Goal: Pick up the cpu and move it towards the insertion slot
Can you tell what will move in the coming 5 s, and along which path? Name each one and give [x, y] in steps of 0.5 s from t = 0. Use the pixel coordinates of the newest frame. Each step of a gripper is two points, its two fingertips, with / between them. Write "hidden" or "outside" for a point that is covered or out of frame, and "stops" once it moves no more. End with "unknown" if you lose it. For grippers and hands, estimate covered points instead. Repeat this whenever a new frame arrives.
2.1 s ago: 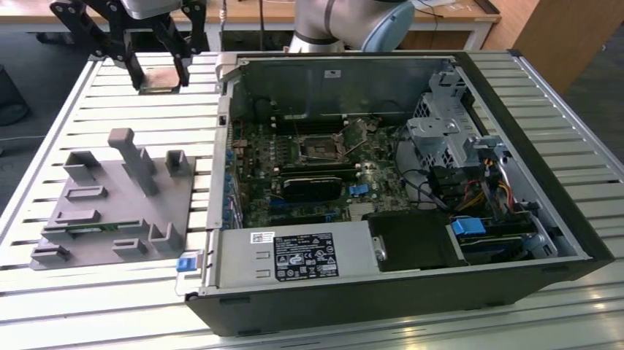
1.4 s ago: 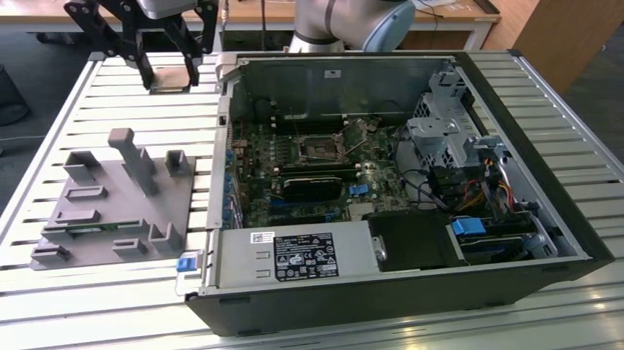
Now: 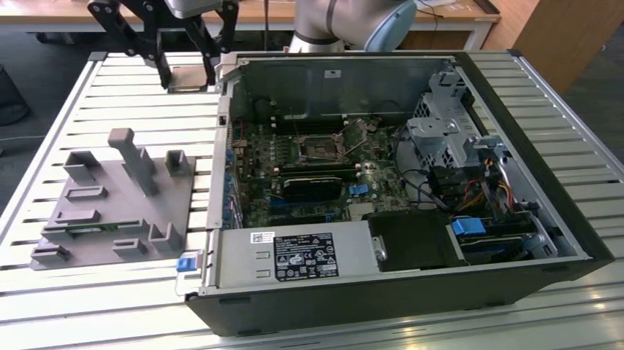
square silver CPU: [187, 79] [196, 78] [203, 78] [210, 78] [215, 78] [222, 77] [229, 77] [235, 76] [242, 75] [249, 75] [256, 74]
gripper: [209, 79]/[170, 81] [216, 79]/[178, 80] [223, 79]/[185, 80] [229, 78]/[192, 79] [236, 78]/[198, 79] [241, 78]/[204, 79] [248, 77]/[211, 78] [254, 77]/[217, 78] [261, 77]/[224, 78] [267, 76]/[231, 77] [274, 76]/[237, 77]

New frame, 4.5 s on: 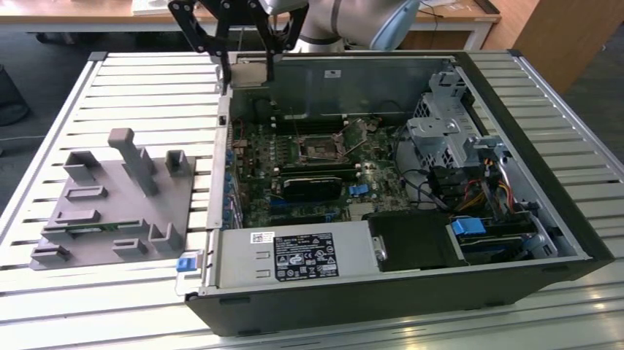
square silver CPU: [249, 75] [256, 74] [264, 74] [271, 73] [278, 71] [285, 69] [290, 65] [294, 61] [295, 55] [300, 51] [306, 48]
gripper: [267, 76]/[231, 77] [274, 76]/[237, 77] [281, 75]/[245, 76] [289, 75]/[253, 76] [297, 74]/[261, 75] [302, 70]/[267, 71] [307, 67]/[272, 67] [311, 62]/[277, 63] [312, 56]/[279, 57] [315, 52]/[283, 53] [320, 49]/[289, 49]

